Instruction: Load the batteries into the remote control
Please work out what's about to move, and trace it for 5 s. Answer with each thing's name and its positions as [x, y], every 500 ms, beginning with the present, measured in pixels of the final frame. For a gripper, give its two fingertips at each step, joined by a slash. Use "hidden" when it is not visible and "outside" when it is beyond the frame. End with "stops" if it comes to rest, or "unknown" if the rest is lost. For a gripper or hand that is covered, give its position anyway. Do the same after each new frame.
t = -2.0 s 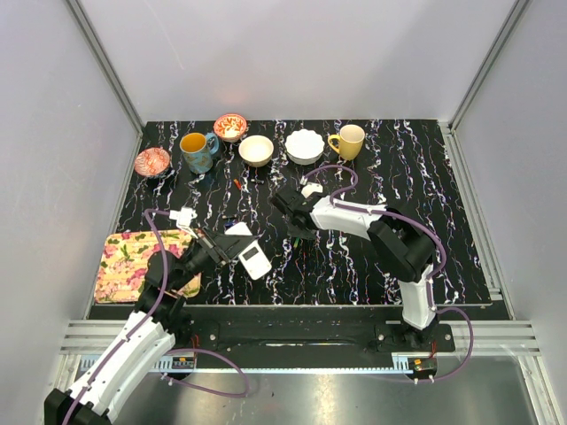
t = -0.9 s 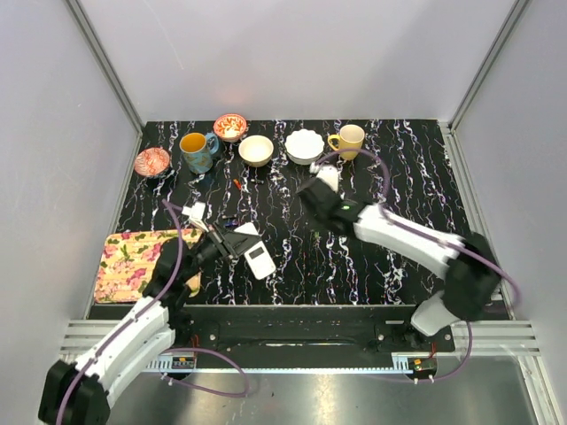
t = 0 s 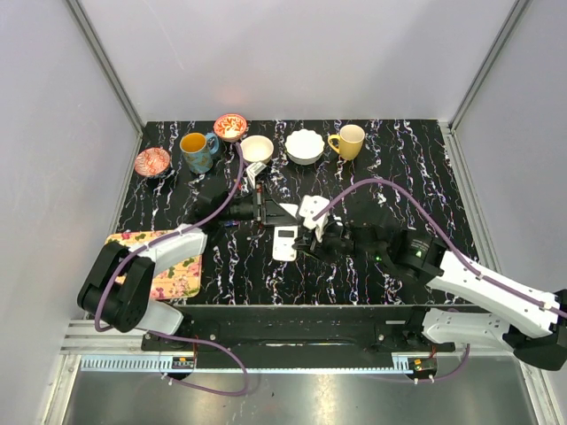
robot's left gripper: [298, 223]/[298, 222] [300, 232]/[301, 230] [305, 236]/[306, 235] [304, 236]/[305, 236] [305, 234]/[306, 233] [305, 235]/[306, 234] [305, 233]/[305, 233] [305, 232]/[305, 232] [304, 231]/[305, 231] [304, 227]/[305, 227] [304, 226]/[305, 225]
robot's right gripper: [293, 246]/[294, 243] [275, 257]/[276, 254] [271, 262]/[272, 259] [272, 259]/[273, 256] [273, 265]/[273, 263] [274, 266]/[274, 263] [275, 265]/[276, 263] [275, 266]/[276, 264] [275, 266]/[275, 263] [276, 265]/[277, 259] [278, 264]/[280, 256]

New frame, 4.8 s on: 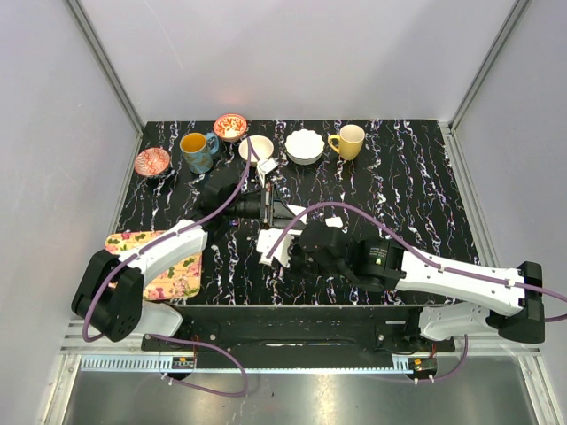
white remote control: [291, 235] [291, 232] [292, 229] [292, 231] [292, 233] [293, 232] [295, 226] [294, 220] stops
robot's left gripper: [304, 226]/[305, 225] [305, 224]/[305, 223] [305, 219]/[306, 218] [306, 225]/[307, 223] [307, 226]/[308, 225] [307, 223]/[308, 222] [304, 212]/[305, 211] [304, 209]/[305, 208] stops
robot's right gripper: [278, 264]/[279, 257] [277, 267]/[281, 252] [276, 270]/[284, 246] [279, 254]/[293, 228] [279, 251]/[294, 224] [286, 226]/[311, 205] [288, 230]/[315, 222] [283, 244]/[308, 236] [285, 245]/[307, 238] stops

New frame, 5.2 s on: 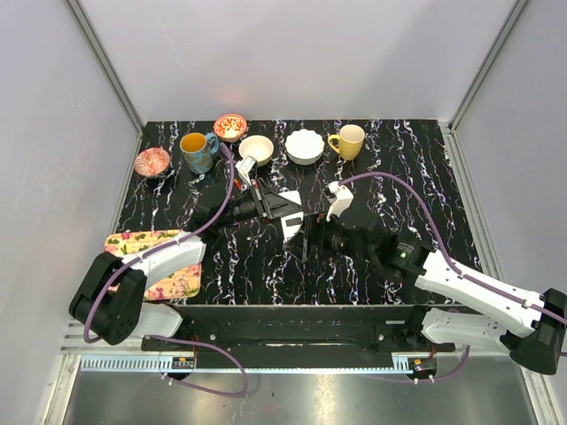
white remote control: [291, 220] [291, 220] [291, 220] [291, 220] [291, 220] [291, 219] [291, 219] [291, 217] [290, 214] [288, 216] [274, 226]
robot's right gripper: [285, 246]/[308, 240] [286, 245]/[307, 240] [285, 243]/[308, 238] [285, 241]/[306, 237] [285, 241]/[305, 238] [288, 242]/[302, 239] [289, 240]/[302, 237] [289, 237]/[301, 235] [289, 238]/[299, 236] [286, 241]/[308, 236] [305, 215]/[330, 211]

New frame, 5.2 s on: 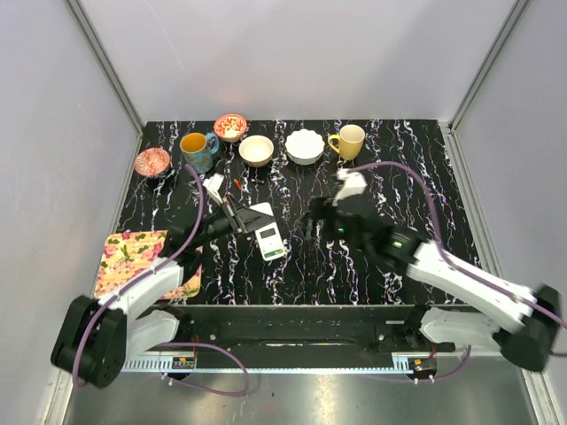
white remote control: [268, 231] [252, 231] [246, 232] [246, 230] [245, 230] [245, 231] [245, 231] [245, 231] [245, 233] [245, 236] [245, 239]
green battery: [274, 253] [260, 252] [256, 253] [255, 252] [255, 252] [255, 253] [255, 253] [255, 253] [255, 255] [254, 259] [254, 261]
robot's left gripper: [274, 219]/[274, 218] [258, 221]/[259, 220] [250, 218]/[251, 217] [251, 215]/[251, 214] [251, 215]/[251, 214] [251, 216]/[252, 216] [251, 216]/[251, 216] [251, 216]/[251, 216] [252, 216]/[252, 215] [252, 221]/[252, 221] [251, 223]/[251, 223]
robot's right gripper: [299, 221]/[326, 219] [285, 227]/[311, 225] [260, 229]/[282, 223] [244, 239]/[266, 231] [247, 236]/[265, 230] [247, 236]/[265, 231] [251, 237]/[266, 234] [261, 240]/[273, 238] [297, 235]/[310, 234] [300, 232]/[313, 231] [297, 208]/[307, 216]

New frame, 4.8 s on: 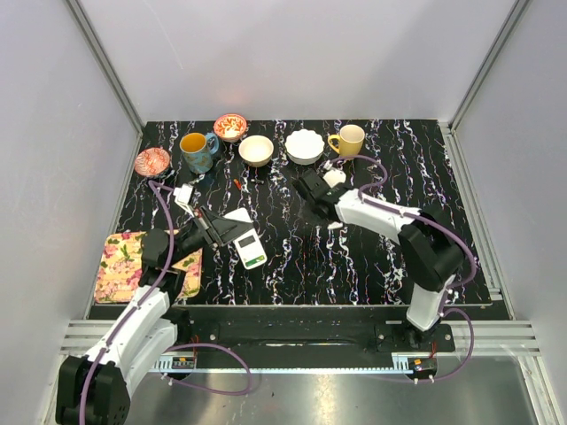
robot's right gripper: [305, 215]/[317, 220] [300, 219]/[306, 230] [308, 226]/[313, 236] [305, 221]/[318, 240] [307, 216]/[328, 214] [301, 226]/[314, 219] [305, 230]/[310, 227] [309, 228]/[309, 228] [310, 224]/[310, 224] [315, 236]/[317, 239] [314, 237]/[320, 246]

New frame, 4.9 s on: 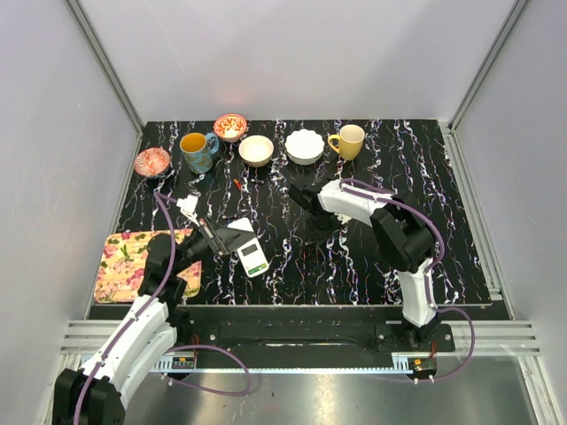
white remote control: [248, 247] [248, 246] [247, 247] [247, 248] [247, 248] [247, 248] [247, 248] [249, 247] [269, 238] [278, 229] [285, 222]
green battery: [257, 268] [257, 267] [256, 267] [256, 267] [256, 267] [256, 267] [256, 267] [258, 267] [279, 257] hidden hidden
robot's left gripper: [253, 233]/[254, 232] [253, 232]/[254, 232] [251, 233]/[252, 232] [250, 233]/[251, 233] [250, 234]/[252, 233] [250, 234]/[252, 233] [251, 234]/[252, 233] [252, 233]/[253, 233] [274, 224]/[274, 223] [285, 214]/[286, 213] [289, 211]/[290, 209]
robot's right gripper: [315, 239]/[319, 246] [303, 217]/[331, 225] [300, 244]/[324, 234] [300, 244]/[319, 234] [302, 243]/[321, 235] [302, 243]/[320, 237] [304, 243]/[318, 239] [311, 243]/[324, 240] [316, 221]/[330, 216] [306, 231]/[321, 224] [297, 232]/[311, 224]

